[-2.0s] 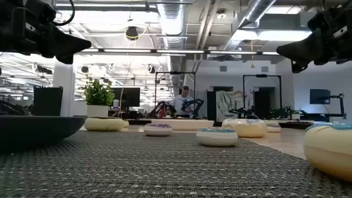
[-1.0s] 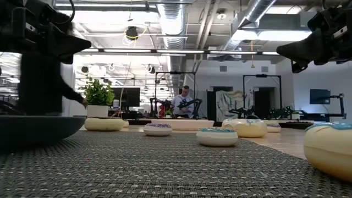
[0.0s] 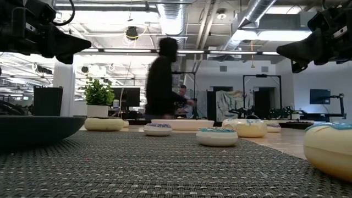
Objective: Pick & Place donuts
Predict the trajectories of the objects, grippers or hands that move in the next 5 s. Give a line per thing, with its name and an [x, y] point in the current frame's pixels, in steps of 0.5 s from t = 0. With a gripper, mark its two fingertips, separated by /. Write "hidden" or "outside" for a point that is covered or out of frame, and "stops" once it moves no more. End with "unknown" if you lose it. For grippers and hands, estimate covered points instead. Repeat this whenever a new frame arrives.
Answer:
robot's left gripper: [91, 46]/[91, 46] [91, 46]/[91, 46] [91, 46]/[91, 46] [90, 46]/[90, 46] [90, 46]/[90, 46] [104, 42]/[104, 42] [125, 45]/[125, 45] [116, 88]/[116, 87] [113, 110]/[110, 112] [111, 115]/[107, 117] [110, 116]/[107, 117]

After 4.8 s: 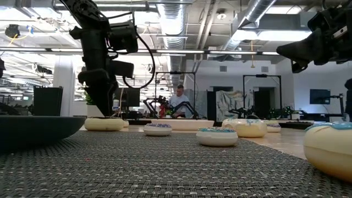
large chocolate-topped donut: [104, 124] [104, 124] [104, 124] [104, 124] [104, 124] [126, 105] [169, 84] [184, 112] [180, 116] [177, 120] [177, 119]
robot's left gripper: [110, 116]/[107, 117] [111, 115]/[107, 117] [110, 123]/[106, 125] [111, 130]/[106, 133] [111, 130]/[108, 132] [121, 117]/[120, 118] [171, 91]/[173, 90] [182, 116]/[184, 117] [175, 119]/[177, 120] [173, 123]/[176, 124] [172, 122]/[176, 124]

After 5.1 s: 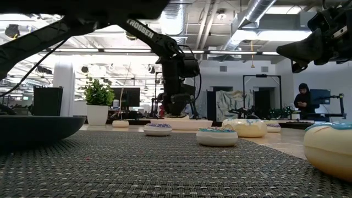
robot's left gripper: [173, 121]/[177, 123] [171, 117]/[174, 120] [171, 118]/[175, 120] [170, 118]/[174, 120] [171, 119]/[176, 120] [171, 119]/[175, 120] [171, 118]/[177, 120] [166, 118]/[174, 121] [163, 117]/[171, 121] [164, 114]/[172, 117] [171, 95]/[181, 95]

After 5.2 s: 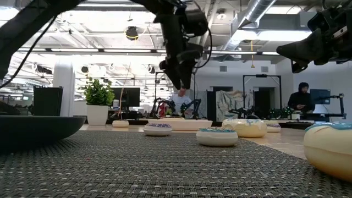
robot's left gripper: [179, 89]/[187, 89] [171, 79]/[176, 76] [137, 61]/[137, 56] [107, 62]/[102, 56] [101, 54]/[92, 47] [103, 55]/[96, 48] [102, 60]/[95, 52] stops
robot's right gripper: [277, 52]/[277, 52] [277, 52]/[277, 52] [277, 52]/[277, 52] [276, 46]/[276, 46] [257, 38]/[257, 38] [255, 71]/[255, 71] [268, 97]/[277, 96] [267, 126]/[286, 120] [261, 132]/[279, 128] [261, 128]/[276, 126] [261, 128]/[276, 126]

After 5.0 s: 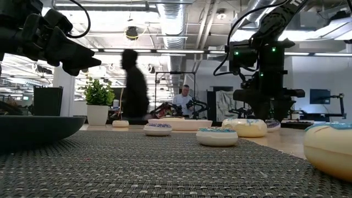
small purple sprinkled donut: [272, 126] [272, 128] [269, 123] [265, 118] [223, 85] [154, 50] [88, 81] [69, 116] hidden hidden hidden
robot's left gripper: [101, 62]/[95, 54] [101, 62]/[95, 54] [101, 62]/[95, 54] [101, 62]/[95, 54] [101, 62]/[95, 54] [101, 64]/[94, 57] [101, 67]/[96, 61] stops
robot's right gripper: [261, 128]/[276, 126] [264, 137]/[282, 133] [264, 134]/[278, 131] [267, 132]/[275, 130] [219, 91]/[225, 94] [138, 45]/[144, 53] [62, 80]/[74, 87] [47, 114]/[64, 119] [35, 102]/[62, 114] [89, 79]/[102, 91] [175, 93]/[176, 95]

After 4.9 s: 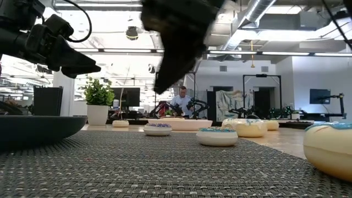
large white-glazed donut with blue drizzle: [245, 128] [245, 128] [245, 128] [245, 128] [245, 128] [245, 128] [245, 128] [244, 127] [240, 124] [221, 110] [202, 106]
robot's left gripper: [101, 69]/[96, 63] [102, 65]/[98, 58] [117, 54]/[114, 47] [162, 60]/[161, 55] [222, 83]/[220, 80] [246, 110]/[243, 111] [243, 119]/[239, 123] [244, 129]/[240, 135] [241, 131]/[238, 134] [227, 106]/[225, 107] [201, 107]/[201, 106]
robot's right gripper: [159, 92]/[161, 94] [236, 93]/[236, 94] [259, 82]/[259, 82] [260, 83]/[260, 83] [260, 85]/[260, 85] [261, 87]/[261, 87] [263, 90]/[263, 90] [263, 92]/[263, 92] [263, 92]/[263, 92] [264, 94]/[264, 94] [269, 101]/[269, 101]

